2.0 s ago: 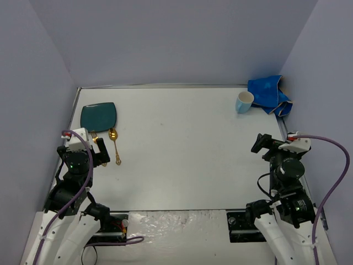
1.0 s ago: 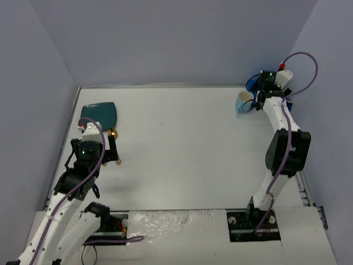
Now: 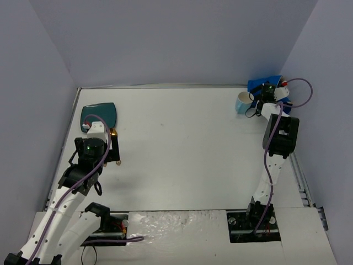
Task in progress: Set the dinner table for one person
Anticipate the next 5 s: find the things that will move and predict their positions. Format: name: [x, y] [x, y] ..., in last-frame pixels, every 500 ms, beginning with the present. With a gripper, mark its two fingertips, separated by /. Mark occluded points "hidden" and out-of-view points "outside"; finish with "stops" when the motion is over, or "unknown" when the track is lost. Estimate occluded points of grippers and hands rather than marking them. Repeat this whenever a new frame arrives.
blue Mickey Mouse placemat: [269, 96] [269, 96] [269, 96] [269, 97] [272, 101] [272, 120] [221, 148] [196, 156] [195, 156] stops
robot's left gripper: [89, 150]/[112, 148] [89, 150]/[112, 148] [89, 150]/[112, 148] [89, 150]/[113, 148] [89, 150]/[112, 148] [91, 147]/[115, 145] [98, 138]/[121, 136] [98, 142]/[121, 139] [127, 153]/[146, 151] [143, 153]/[159, 154] [140, 122]/[149, 121]
robot's right gripper: [255, 92]/[263, 106] [258, 98]/[265, 112] [259, 98]/[266, 111] [262, 103]/[262, 104] [271, 106]/[271, 107] [270, 117]/[271, 118] [191, 125]/[192, 125] [142, 159]/[161, 152] [212, 148]/[231, 153] [233, 154]/[250, 164] [230, 156]/[247, 165]

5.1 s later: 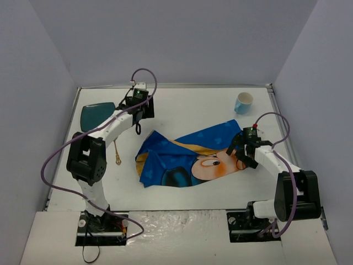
robot's left gripper: [137, 114]/[150, 114] [120, 148]/[139, 142] [131, 181]/[144, 174] [138, 181]/[149, 175] [139, 182]/[149, 177] [142, 179]/[147, 176] [142, 178]/[146, 176] [143, 178]/[144, 177] [142, 169]/[143, 169] [140, 168]/[141, 168] [140, 165]/[141, 165]
robot's right gripper: [230, 155]/[247, 164] [231, 146]/[248, 156] [231, 145]/[247, 155] [231, 146]/[248, 156] [231, 146]/[248, 156] [231, 147]/[248, 157] [233, 147]/[249, 157] [237, 148]/[253, 159] [249, 155]/[263, 168] [249, 160]/[261, 170] [251, 162]/[255, 166]

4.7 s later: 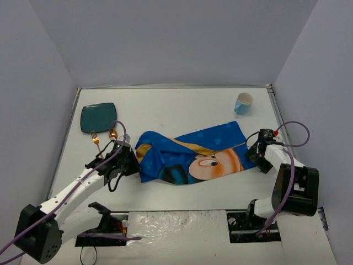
blue Mickey Mouse placemat: [192, 155] [191, 154] [190, 139] [188, 119] [186, 117] [205, 106] [207, 115] [195, 136] [191, 145] stops
robot's left gripper: [140, 168]/[141, 168] [140, 164]/[141, 164] [139, 140]/[140, 140] [115, 87]/[116, 87] [110, 88]/[111, 88] [138, 60]/[139, 59] [141, 84]/[142, 84] [130, 150]/[131, 150] [114, 147]/[127, 143] [136, 135]/[153, 134] [144, 138]/[160, 138]
robot's right gripper: [249, 160]/[260, 170] [251, 163]/[252, 164] [255, 135]/[255, 136] [276, 92]/[277, 93] [270, 99]/[270, 100] [283, 86]/[284, 87] [277, 115]/[278, 115] [244, 166]/[245, 167] [235, 166]/[252, 177] [245, 140]/[257, 148] [246, 132]/[259, 139]

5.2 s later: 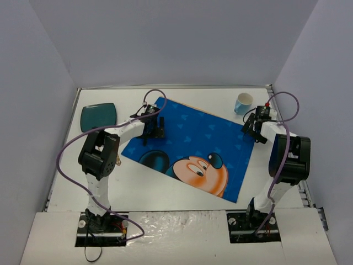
blue Mickey Mouse placemat: [191, 148] [192, 145] [200, 145] stops
dark green square plate: [98, 117] [98, 117] [98, 117] [98, 117] [98, 117] [98, 117] [98, 117] [98, 117] [99, 117] [103, 115] [106, 113]
robot's left gripper: [145, 137]/[160, 136] [147, 133]/[163, 133] [157, 128]/[171, 129] [159, 126]/[174, 127] [160, 125]/[176, 127] [126, 108]/[144, 100] [78, 141]/[85, 124] [83, 138]/[88, 124] [85, 130]/[88, 122] [90, 126]/[90, 124] [92, 120]/[92, 119]
robot's right gripper: [246, 132]/[259, 139] [255, 139]/[257, 140] [268, 145]/[268, 146] [265, 140]/[273, 146] [251, 123]/[268, 134] [244, 119]/[263, 128] [226, 123]/[243, 127] [220, 129]/[237, 130] stops

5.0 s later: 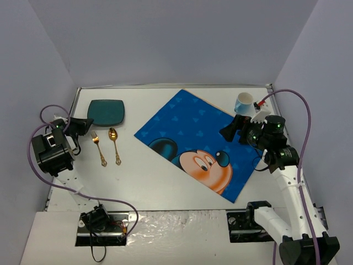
dark green square plate: [106, 113] [107, 98] [171, 113] [202, 126] [206, 127] [205, 127] [204, 131] stops
robot's left gripper: [92, 120]/[92, 119] [94, 107]/[94, 106] [155, 105]/[155, 104] [185, 125]/[185, 124] [189, 128]/[189, 127] [188, 127]/[188, 126] [187, 131]/[187, 130] [186, 132]/[187, 131] [186, 134]/[187, 133] [185, 135]/[190, 128] [175, 138]/[186, 129]
robot's right gripper: [221, 131]/[237, 132] [221, 131]/[238, 131] [225, 128]/[243, 129] [227, 129]/[245, 130] [228, 131]/[247, 132] [228, 132]/[247, 133] [228, 131]/[246, 133] [227, 131]/[246, 133] [228, 131]/[247, 133] [229, 133]/[248, 134] [237, 131]/[258, 136]

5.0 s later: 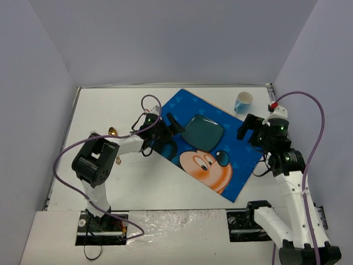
light blue mug: [244, 103] [244, 103] hidden hidden hidden hidden [262, 120] [257, 128] [256, 133] [255, 136] [254, 137]
robot's left gripper: [172, 138]/[184, 130] [138, 128]/[157, 125] [110, 145]/[131, 144] [107, 145]/[128, 143] [106, 144]/[127, 143] [106, 143]/[127, 142] [109, 142]/[130, 142] stops
robot's right gripper: [239, 130]/[260, 136] [239, 116]/[257, 126] [235, 102]/[249, 109] [235, 106]/[244, 110] [241, 108]/[243, 109] [248, 114]/[251, 114] [260, 128]/[262, 129] [258, 135]/[260, 135] [257, 139]/[260, 140] [256, 143]/[259, 143] [252, 140]/[268, 142]

